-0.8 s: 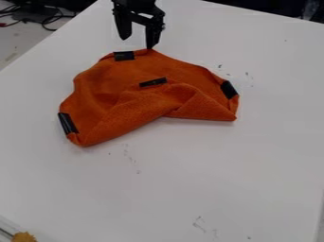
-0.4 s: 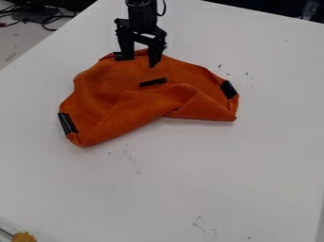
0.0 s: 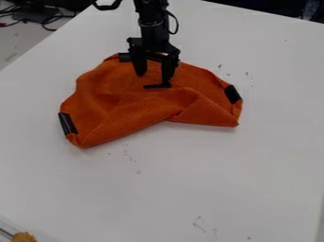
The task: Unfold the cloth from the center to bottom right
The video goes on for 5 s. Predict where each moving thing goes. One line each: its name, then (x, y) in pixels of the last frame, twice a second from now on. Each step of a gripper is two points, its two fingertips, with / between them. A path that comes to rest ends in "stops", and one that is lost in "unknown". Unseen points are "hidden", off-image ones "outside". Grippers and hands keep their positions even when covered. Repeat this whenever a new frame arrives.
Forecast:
orange cloth with black tape: (149, 98) (150, 99) (150, 99) (150, 99) (150, 99) (151, 99) (153, 100) (155, 99) (155, 100) (155, 110) (156, 121)
black robot gripper: (140, 77)/(165, 85) (143, 62)/(169, 73) (146, 59)/(173, 70) (146, 80)/(174, 87) (144, 92)/(171, 98) (147, 93)/(165, 96) (151, 92)/(162, 93) (158, 85)/(165, 84) (172, 81)/(178, 82) (175, 128)/(182, 130) (177, 157)/(184, 159)

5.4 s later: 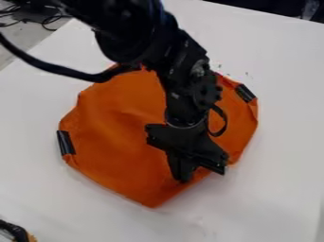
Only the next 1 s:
black robot gripper: (178, 180)/(185, 182) (174, 180)/(198, 188) (171, 162)/(212, 178)

